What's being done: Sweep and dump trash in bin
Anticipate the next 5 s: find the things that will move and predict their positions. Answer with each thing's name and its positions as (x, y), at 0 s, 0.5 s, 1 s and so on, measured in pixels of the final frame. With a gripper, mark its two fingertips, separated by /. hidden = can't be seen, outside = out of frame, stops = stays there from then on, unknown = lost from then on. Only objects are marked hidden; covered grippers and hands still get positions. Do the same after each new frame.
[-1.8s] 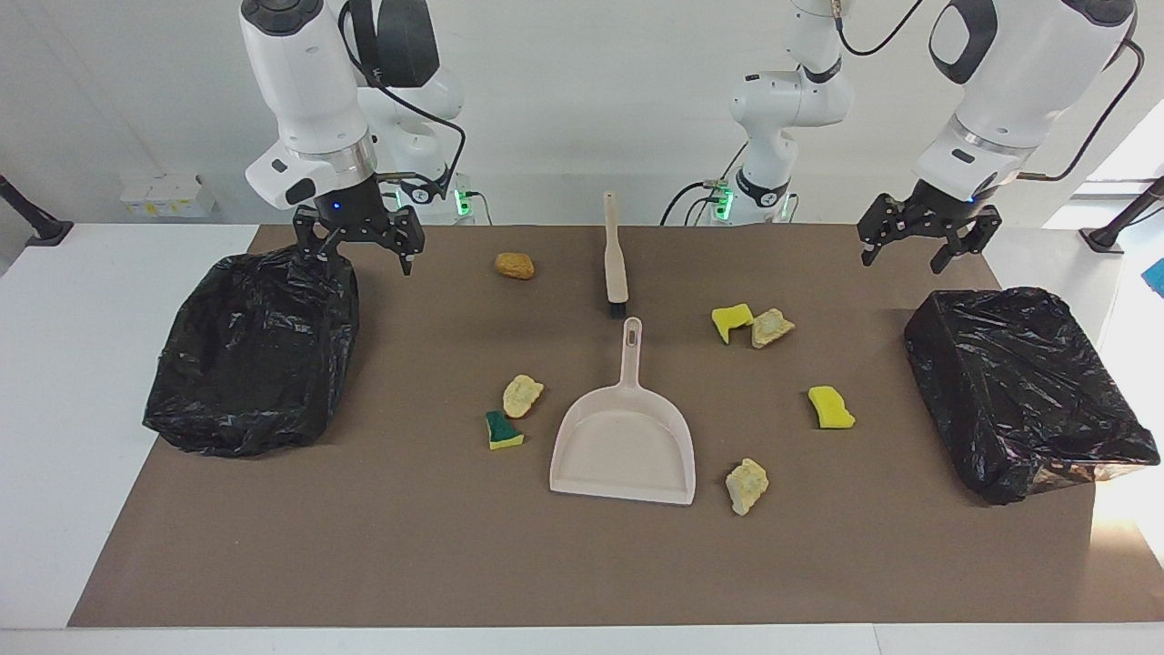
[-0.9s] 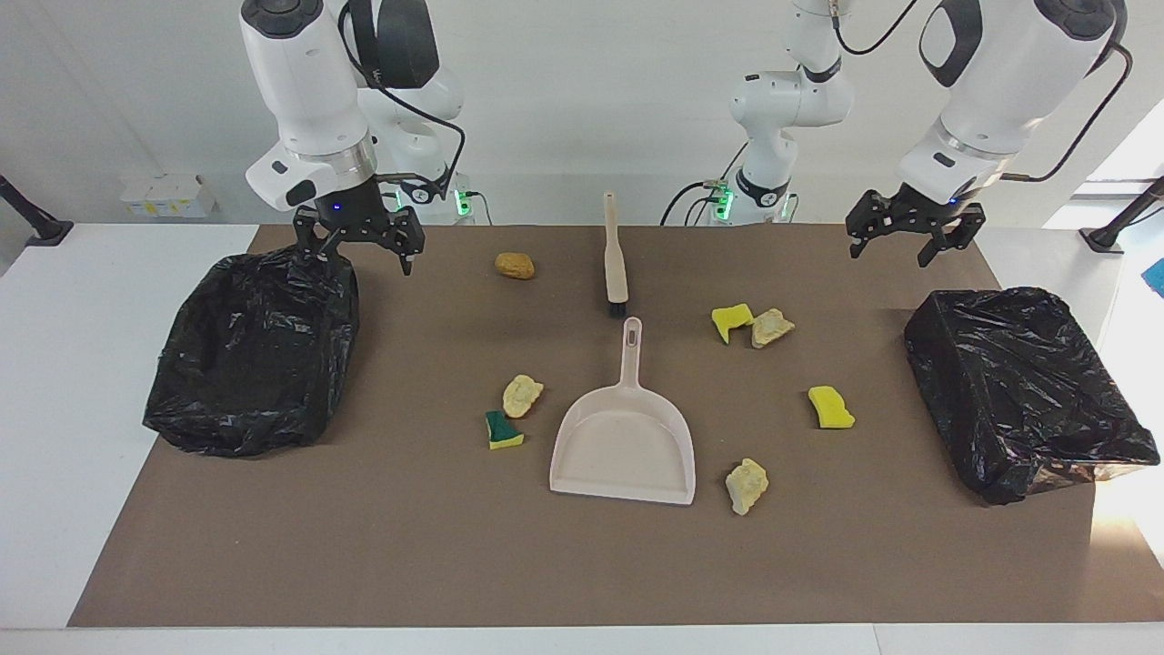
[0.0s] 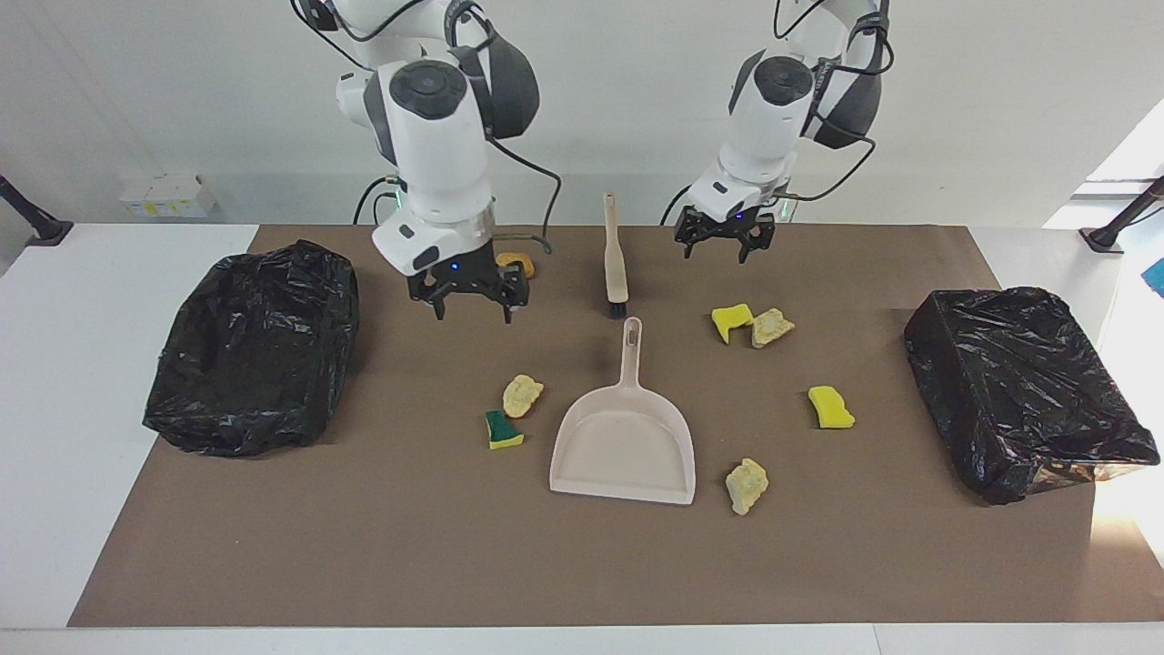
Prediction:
beige dustpan: (624, 433) (624, 433) (624, 433) (624, 433) (629, 436) (625, 448) (622, 456) (589, 457) (563, 457) (571, 453) (579, 446)
beige hand brush: (615, 260) (615, 260) hidden hidden hidden (671, 258) (698, 271) (755, 359) (782, 431) (721, 425) (660, 389)
pale bread piece: (746, 486) (746, 486) (746, 486) (746, 486) (746, 486) (746, 486) (746, 486) (746, 486) (746, 486) (696, 480) (636, 469)
robot's left gripper: (692, 256)/(743, 260) (612, 242)/(656, 245) (592, 231)/(633, 234) (599, 231)/(620, 233) (608, 234)/(619, 235) (649, 230)/(661, 229) (715, 261)/(727, 259) (753, 335)/(767, 333) (771, 397)/(784, 397) (720, 390)/(733, 392) (627, 351)/(640, 354)
robot's right gripper: (438, 312)/(500, 315) (526, 373)/(582, 382) (598, 376)/(651, 383) (618, 379)/(666, 383) (628, 385)/(650, 387) (599, 400)/(617, 398) (569, 412)/(584, 403) (529, 429)/(539, 414) (501, 448)/(505, 432) (515, 457)/(515, 440) (522, 453)/(520, 437)

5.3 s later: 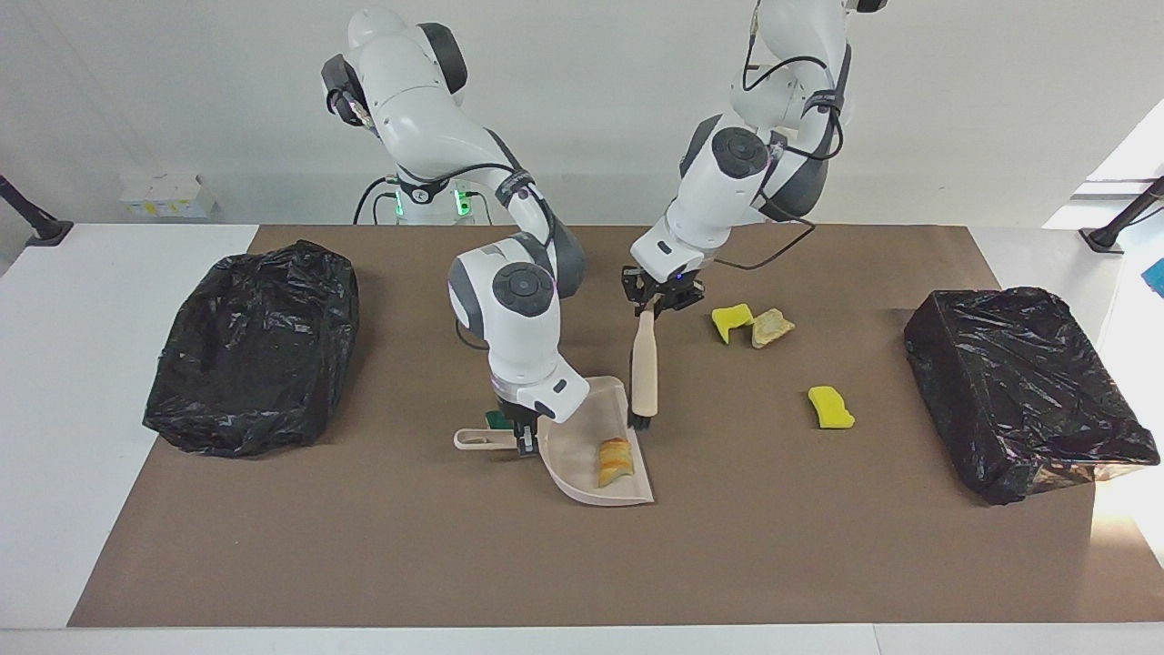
beige dustpan: (582, 442) (578, 423) (592, 390) (611, 375) (621, 368) stops
beige hand brush: (644, 357) (746, 348) (811, 349) (818, 353) (772, 343) (756, 307) (758, 293) (742, 302) (697, 332) (661, 344) (664, 343)
notched yellow sponge piece: (731, 322) (731, 322) (731, 322) (731, 322) (731, 322) (731, 322) (728, 324) (721, 330) (677, 359) (637, 360) (635, 359)
yellow sponge piece: (831, 408) (831, 408) (831, 408) (813, 409) (740, 392) (698, 380) (700, 380) (701, 382) (680, 400) (628, 390) (621, 388)
pale bread piece: (771, 327) (771, 327) (771, 327) (771, 327) (771, 327) (771, 327) (767, 334) (757, 348) (708, 379) (654, 385) (651, 386)
pale bread piece: (613, 462) (607, 441) (621, 410) (639, 392) (648, 385) (651, 383) (654, 383) (656, 386) (653, 385) (614, 374) (609, 370)
robot's left gripper: (636, 316)/(649, 319) (718, 314)/(730, 310) (804, 321)/(813, 314) (793, 319)/(805, 319) (739, 302)/(751, 306) (739, 274)/(752, 270) (737, 261)/(745, 252) (703, 286)/(710, 279) (658, 308)/(666, 303) (619, 309)/(629, 307) (632, 307)/(643, 305)
robot's right gripper: (525, 452)/(523, 436) (521, 434)/(518, 417) (565, 371)/(564, 355) (572, 360)/(572, 345) (577, 360)/(577, 344) (576, 360)/(576, 345) (581, 369)/(579, 354) stops

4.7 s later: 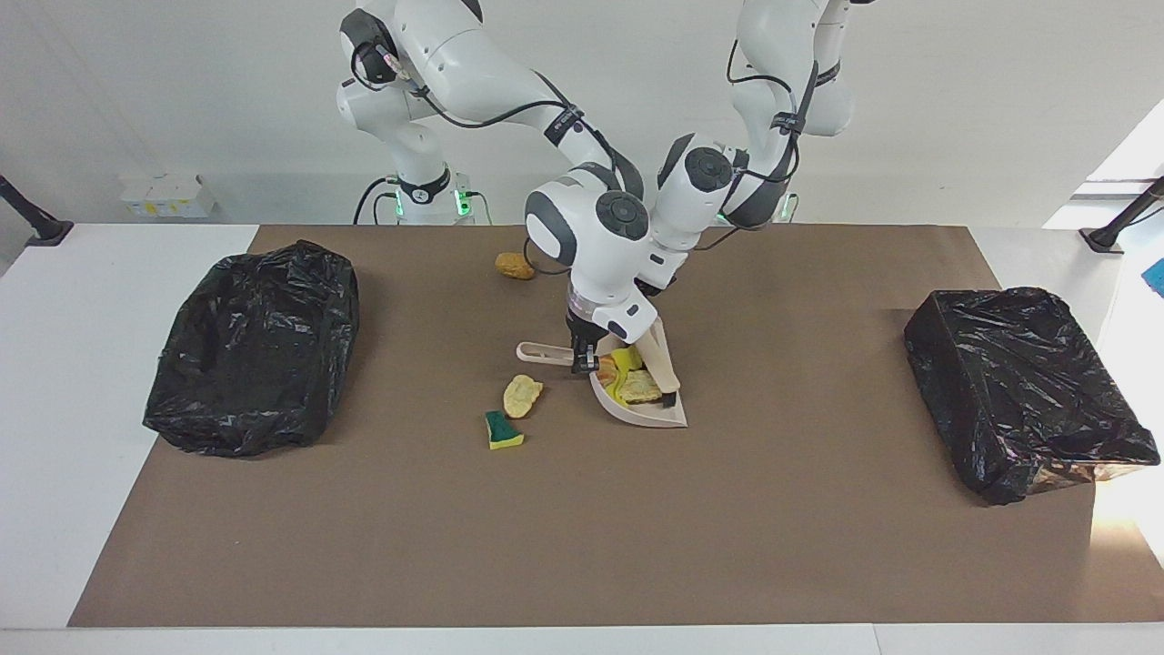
beige dustpan: (624, 369) (624, 369) (623, 368) (592, 360) (528, 346) (415, 320) (291, 291) (224, 280) (201, 279) (186, 277) (203, 275)
beige hand brush: (651, 346) (672, 342) (698, 336) (716, 329) (699, 318) (659, 300) (629, 284) stops
notched yellow sponge piece: (628, 360) (639, 358) (644, 356) (622, 348) (564, 335) (454, 308) (330, 279) (273, 278) (281, 307) (289, 319) (290, 310)
yellow sponge piece: (618, 388) (622, 388) (623, 388) (595, 382) (530, 371) (414, 345) (285, 315) (227, 312) (249, 339) (261, 355) (252, 365)
pale bread piece: (640, 386) (655, 386) (660, 386) (635, 380) (576, 369) (460, 343) (331, 314) (273, 313) (283, 345) (289, 364) (289, 364)
pale bread piece: (609, 371) (609, 369) (608, 368) (578, 362) (515, 350) (404, 323) (280, 293) (223, 288) (247, 306) (259, 318) hidden
robot's left gripper: (619, 309)/(630, 307) (648, 303)/(660, 302) (684, 299)/(696, 297) (698, 294)/(710, 292) (676, 283)/(688, 282) (619, 258)/(630, 257) (614, 258)/(626, 258) (620, 272)/(661, 266) (696, 314)/(740, 308) (775, 344)/(826, 340) (838, 289)/(895, 290)
robot's right gripper: (576, 371)/(574, 356) (576, 371)/(574, 356) (573, 369)/(572, 354) (547, 362)/(547, 347) (462, 344)/(464, 328) (362, 309)/(368, 293) (222, 286)/(229, 271) (137, 266)/(146, 250) (116, 249)/(128, 234) (121, 241)/(130, 226) (120, 234)/(132, 219)

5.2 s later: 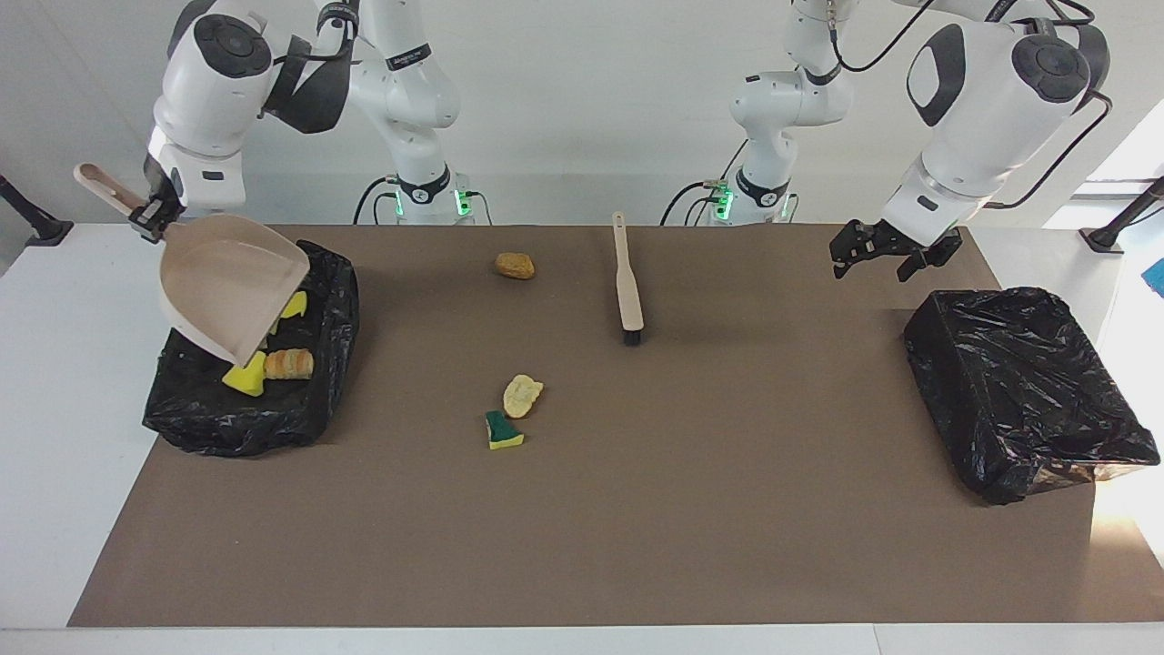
beige dustpan: (216, 275) (311, 311) (362, 349) (463, 431) (556, 472) (620, 460) (646, 450) stops
robot's left gripper: (840, 273)/(899, 275) (842, 272)/(901, 275) (842, 272)/(901, 275) (852, 273)/(911, 275) (868, 262)/(928, 263) (870, 263)/(930, 264) (870, 263)/(930, 265) (869, 263)/(930, 265) (862, 271)/(924, 272) (816, 308)/(879, 314) (729, 371)/(787, 378)
robot's right gripper: (154, 238)/(168, 225) (258, 258)/(277, 250) (354, 313)/(375, 308) (455, 382)/(476, 378) (546, 414)/(566, 414) (613, 398)/(632, 399) (628, 397)/(647, 396) (637, 394)/(655, 393) (629, 397)/(656, 396) (603, 381)/(660, 380) (565, 292)/(625, 291)

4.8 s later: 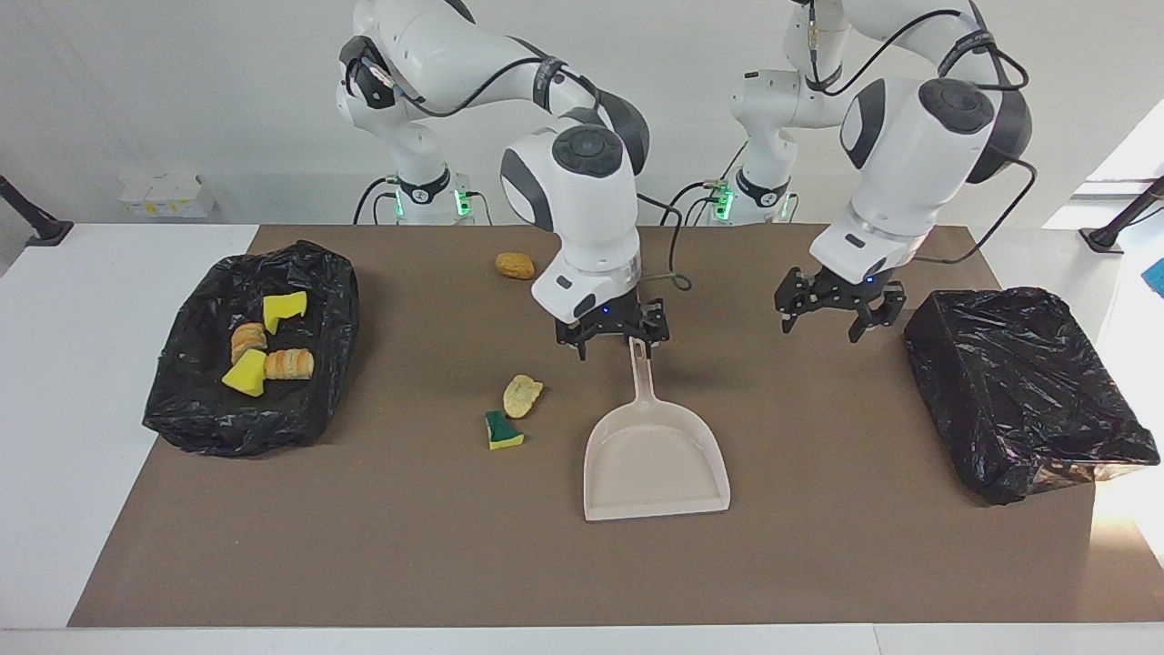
beige dustpan: (655, 451) (655, 451) (655, 451) (655, 451) (643, 450) (640, 450) (676, 457) (702, 457) (717, 424) (716, 393) (689, 361)
beige hand brush: hidden (628, 284) (628, 284) (628, 284) (625, 284) (623, 284) (618, 283) (597, 276) (552, 249) (518, 229) (502, 224)
robot's left gripper: (766, 342)/(826, 351) (680, 389)/(735, 394) (619, 379)/(669, 384) (622, 373)/(666, 377) (621, 366)/(652, 369) (629, 360)/(648, 361) (677, 366)/(696, 368) (744, 362)/(763, 368) (791, 349)/(807, 362) (787, 337)/(799, 350) (755, 306)/(762, 320)
robot's right gripper: (574, 341)/(635, 339) (583, 234)/(636, 230) (583, 251)/(630, 248) (603, 248)/(642, 244) (603, 251)/(633, 248) (610, 249)/(628, 248) (609, 251)/(621, 251) (575, 229)/(587, 232) (547, 205)/(557, 212) (542, 188)/(552, 196) (530, 184)/(540, 192)

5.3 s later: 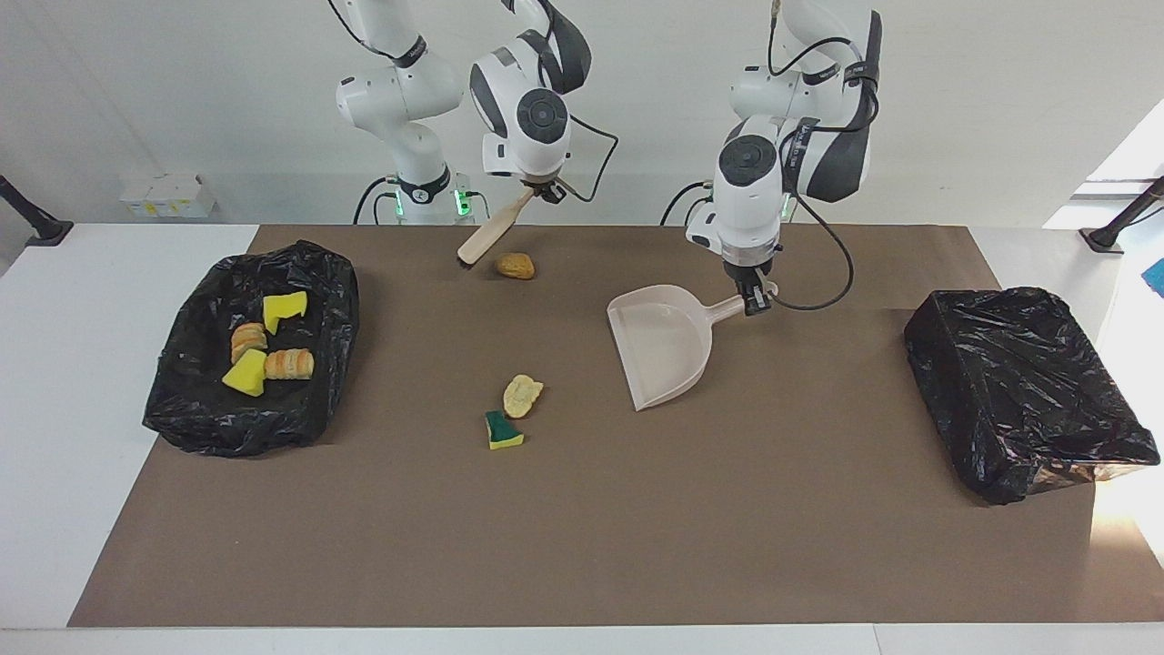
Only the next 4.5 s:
beige dustpan: (669, 340) (654, 316) (653, 315) (654, 317) (657, 322) (657, 322) (657, 322) (657, 322) (657, 330) (656, 340)
beige hand brush: (497, 224) (515, 222) (529, 251) (533, 279) (525, 313) (509, 288) (509, 266) (509, 255) (529, 290) (534, 317)
small brown bread roll: (515, 266) (515, 266) (518, 270) (515, 278) (509, 292) (509, 293) (509, 293) (509, 293) (526, 317) (543, 340)
robot's right gripper: (533, 186)/(541, 195) (550, 192)/(557, 200) (562, 225)/(569, 233) (562, 271)/(571, 278) (549, 279)/(559, 286) (542, 243)/(552, 251) (542, 215)/(549, 224) (546, 232)/(553, 240) (567, 265)/(573, 273) (567, 303)/(574, 311)

